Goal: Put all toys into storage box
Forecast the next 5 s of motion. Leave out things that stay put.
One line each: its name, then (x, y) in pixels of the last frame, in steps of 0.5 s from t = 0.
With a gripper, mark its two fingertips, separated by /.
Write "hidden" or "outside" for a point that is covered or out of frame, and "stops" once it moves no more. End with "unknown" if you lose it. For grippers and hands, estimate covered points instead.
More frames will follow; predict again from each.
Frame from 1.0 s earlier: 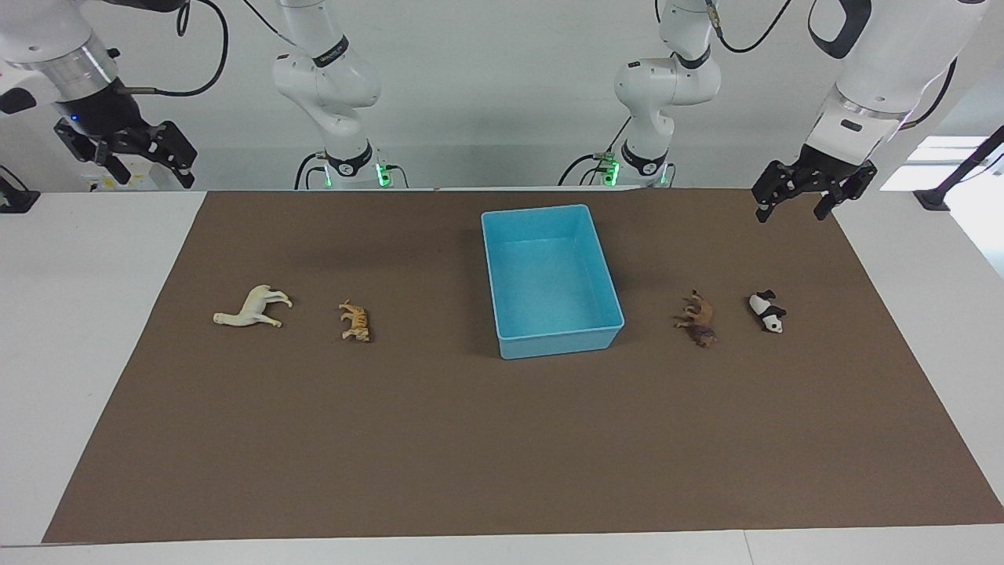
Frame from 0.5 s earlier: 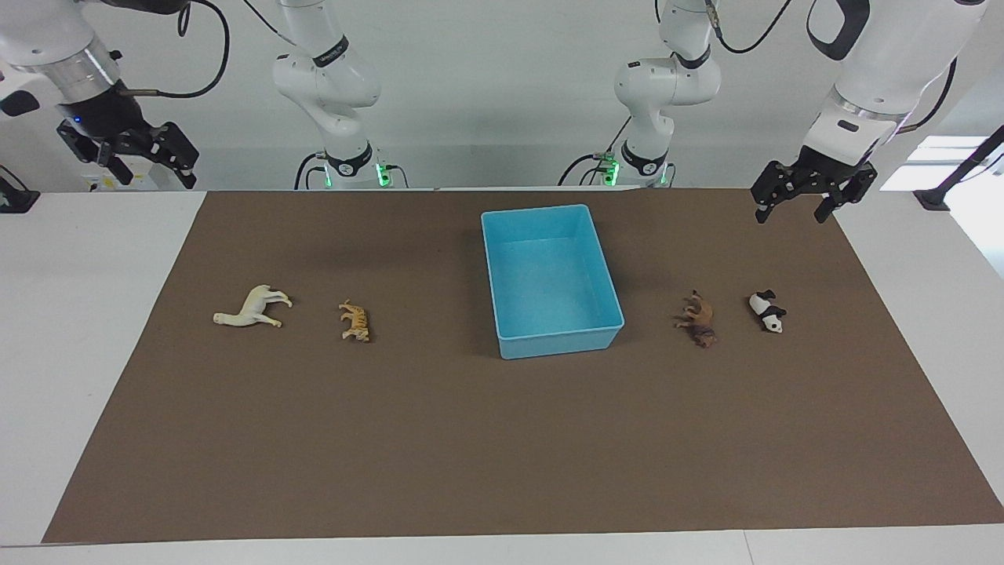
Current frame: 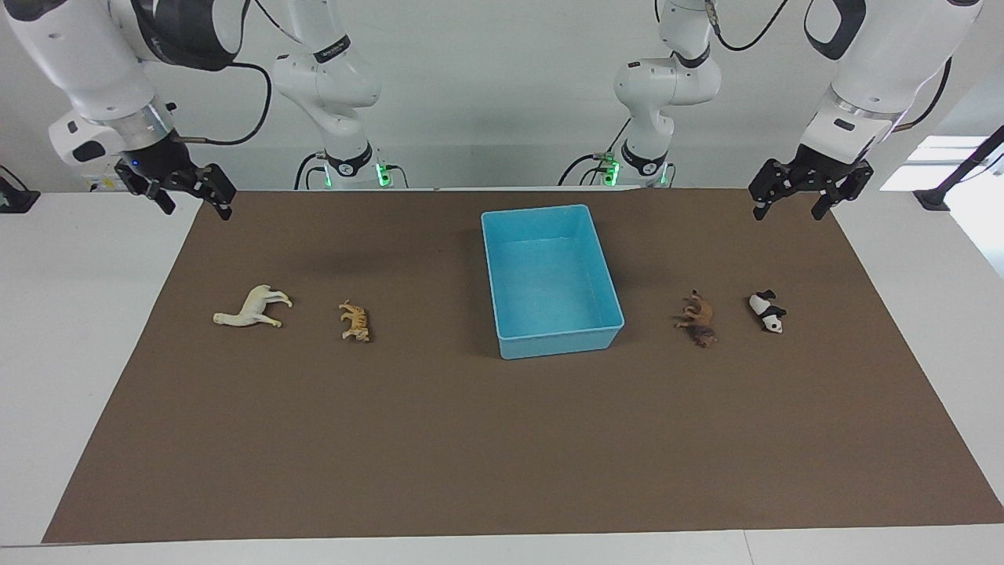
cream toy horse: (254, 308) (254, 308) (254, 308) (254, 308) (254, 308) (254, 309) (246, 302) (240, 280) (434, 261) (519, 278) (525, 292)
brown toy lion: (698, 319) (698, 319) (698, 319) (699, 319) (701, 320) (683, 298) (592, 283) (544, 299) stops
left gripper: (169, 212)/(228, 218) (215, 273)/(266, 279) (228, 304)/(276, 310) (230, 313)/(276, 319) (228, 311)/(272, 316) (236, 311)/(268, 313) (232, 304)/(257, 307) (224, 280)/(257, 283) (418, 258)/(451, 259) (490, 274)/(521, 279) (456, 289)/(499, 303)
right gripper: (758, 218)/(817, 218) (722, 285)/(773, 285) (708, 327)/(754, 320) (693, 342)/(734, 334) (694, 342)/(720, 335) (674, 323)/(694, 316) (581, 300)/(601, 294) (617, 295)/(662, 280) (767, 314)/(818, 311) (771, 330)/(814, 328) (765, 327)/(802, 325)

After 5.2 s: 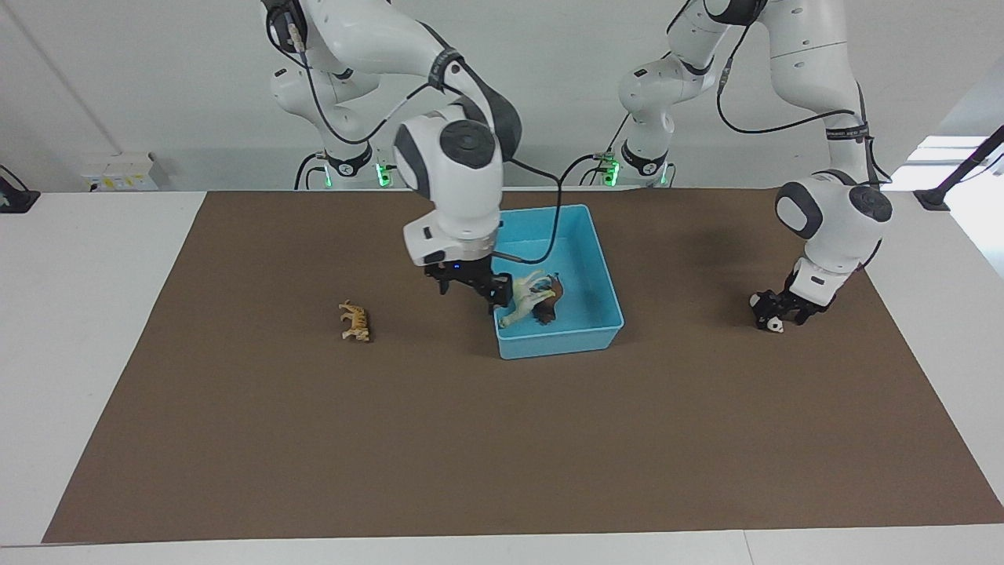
orange toy tiger: (356, 322) (356, 322) (356, 322) (357, 323) (355, 322) (361, 316) (458, 277) (547, 268) (530, 277) stops
toy panda: (767, 311) (773, 309) (768, 303) (634, 284) (586, 290) (563, 300) stops
left gripper: (444, 293)/(491, 311) (335, 319)/(388, 327) (326, 325)/(375, 328) (333, 325)/(378, 324) (339, 322)/(372, 323) (353, 314)/(375, 317) (449, 274)/(472, 277) (536, 262)/(558, 263) (506, 265)/(557, 274) (333, 306)/(393, 311) (202, 270)/(266, 272)
right gripper: (762, 326)/(798, 323) (767, 325)/(791, 323) (765, 323)/(788, 318) (630, 303)/(651, 298) (607, 290)/(637, 279) (623, 274)/(665, 258) (717, 222)/(773, 220) (727, 212)/(784, 213) (722, 218)/(780, 219) (716, 217)/(774, 218) (725, 223)/(782, 224)

